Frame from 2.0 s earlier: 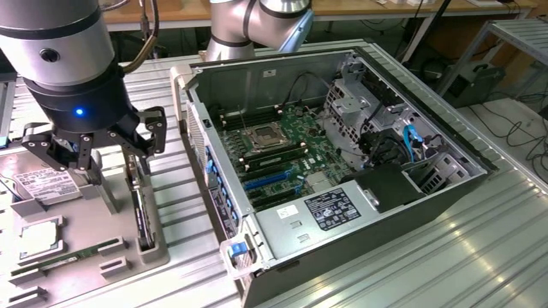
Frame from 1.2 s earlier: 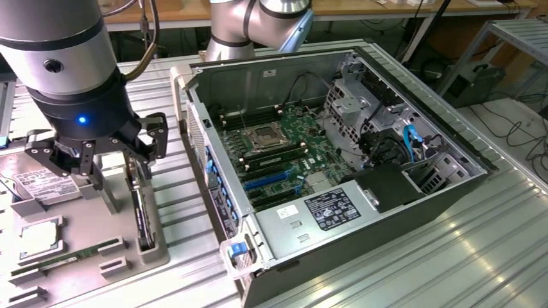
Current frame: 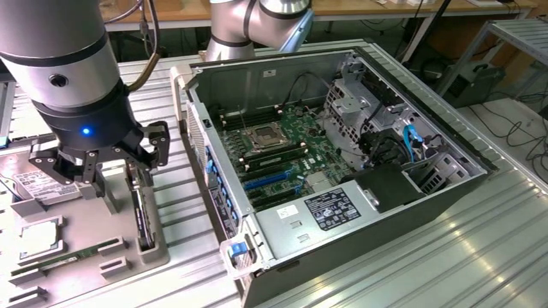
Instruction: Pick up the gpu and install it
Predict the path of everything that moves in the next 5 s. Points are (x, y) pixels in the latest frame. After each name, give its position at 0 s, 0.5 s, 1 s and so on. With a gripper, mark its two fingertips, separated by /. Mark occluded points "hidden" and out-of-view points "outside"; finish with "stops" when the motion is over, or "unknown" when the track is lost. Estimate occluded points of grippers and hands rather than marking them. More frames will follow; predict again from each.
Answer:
gripper: (149, 182)/(105, 192) (150, 185)/(106, 194) (150, 187)/(107, 197) (151, 189)/(108, 199) (151, 190)/(108, 200) (151, 191)/(109, 201) stops

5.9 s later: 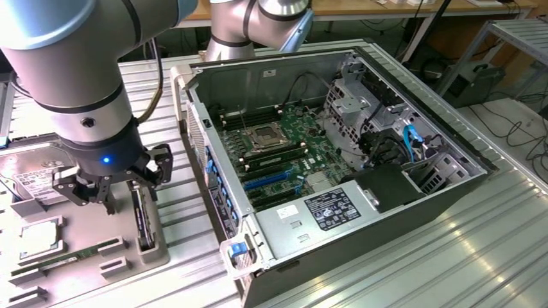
gripper: (153, 197)/(114, 209) (153, 200)/(115, 211) (154, 203)/(116, 211) (154, 204)/(116, 212) (155, 206)/(118, 215) (153, 208)/(123, 215) (153, 208)/(125, 215) (153, 209)/(126, 215) (146, 211)/(133, 214) stops

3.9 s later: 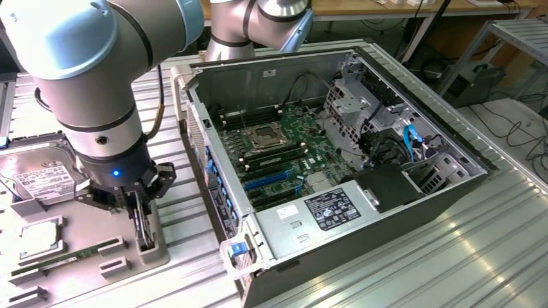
graphics card: (140, 208) (140, 208) (140, 208) (139, 207) (138, 205) (137, 203) (136, 201) (135, 199) (134, 198) stops
gripper: (148, 211)/(132, 215) (146, 211)/(134, 214) (146, 211)/(134, 214) (145, 210)/(133, 213) (145, 207)/(133, 210) (144, 205)/(132, 208) (143, 203)/(131, 206) (142, 200)/(130, 203) (142, 198)/(129, 201) stops

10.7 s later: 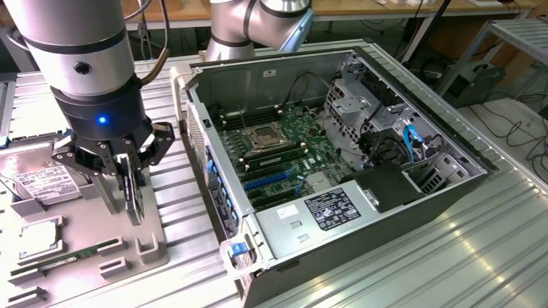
graphics card: (132, 182) (132, 182) (131, 181) (131, 180) (130, 178) (129, 175) (128, 172) (126, 169) (125, 166) (124, 163) (123, 160)
gripper: (140, 182)/(127, 185) (140, 182)/(126, 184) (140, 181)/(126, 184) (140, 180)/(126, 183) (140, 179)/(126, 182) (139, 177)/(125, 179) (138, 173)/(123, 176) (136, 169)/(122, 172) (135, 166)/(120, 169) (134, 163)/(119, 166) (133, 161)/(118, 163)

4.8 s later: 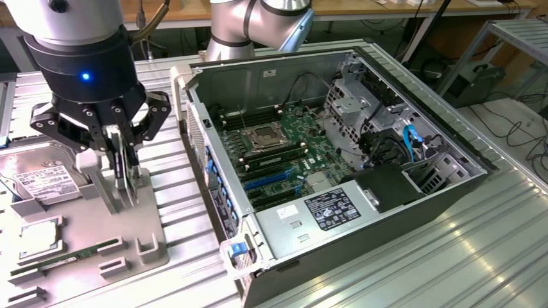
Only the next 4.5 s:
graphics card: (123, 162) (122, 158) (121, 154) (119, 150) (117, 146) (116, 142) (114, 138) (112, 134) (111, 130) (109, 125)
gripper: (134, 162)/(118, 164) (133, 158)/(117, 161) (131, 155)/(116, 158) (130, 152)/(114, 155) (129, 148)/(113, 151) (127, 144)/(111, 147) (126, 139)/(109, 142) (124, 135)/(107, 137) (123, 131)/(105, 133) (121, 127)/(104, 129)

